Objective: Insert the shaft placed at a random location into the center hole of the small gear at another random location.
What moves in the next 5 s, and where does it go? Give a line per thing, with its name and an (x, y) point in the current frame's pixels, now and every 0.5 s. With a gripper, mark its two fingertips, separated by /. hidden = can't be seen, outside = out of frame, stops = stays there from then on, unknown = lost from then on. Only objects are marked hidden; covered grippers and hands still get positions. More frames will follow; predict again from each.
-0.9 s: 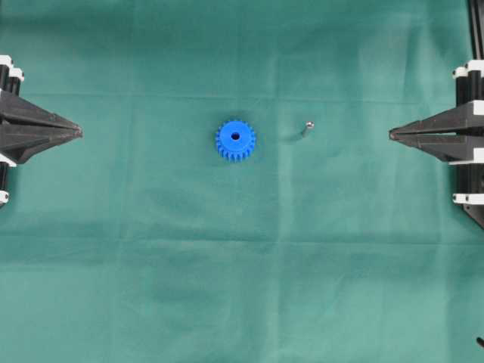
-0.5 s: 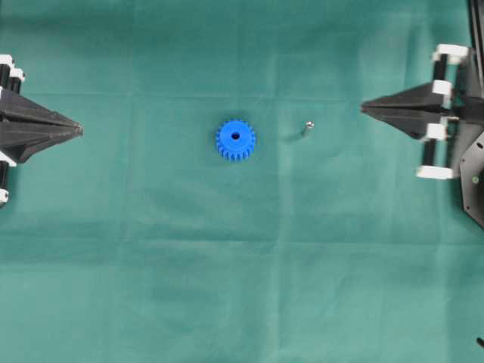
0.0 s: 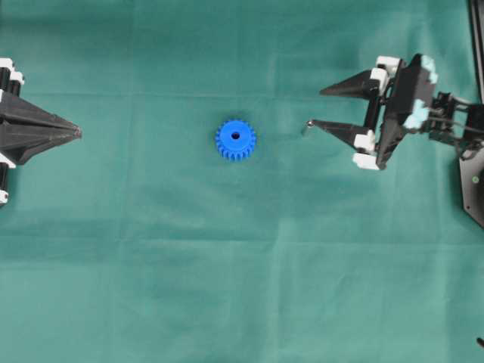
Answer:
small metal shaft: (308, 129) (308, 129) (308, 128) (308, 126) (309, 119) (274, 122) (238, 125) (233, 128) (233, 131) (234, 134) (234, 135)
robot's left gripper: (68, 134)/(67, 139) (67, 136)/(67, 141) (67, 137)/(66, 141) (63, 136)/(62, 140) (59, 135)/(58, 140) stops
robot's right gripper: (313, 125)/(325, 87) (304, 130)/(315, 100) (301, 128)/(306, 113) (302, 126)/(306, 115) (306, 118)/(310, 107) (268, 122)/(272, 110) (222, 124)/(225, 112) (223, 131)/(226, 119) (223, 132)/(226, 120) (224, 137)/(227, 125) (224, 138)/(226, 126)

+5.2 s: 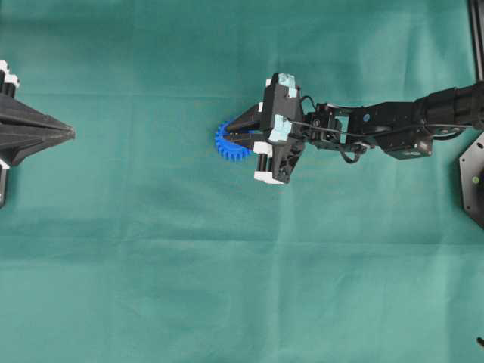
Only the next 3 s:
robot's right gripper: (223, 138)/(226, 126) (219, 149)/(229, 109) (228, 137)/(238, 92) (282, 148)/(291, 103) (316, 149)/(323, 104) stops

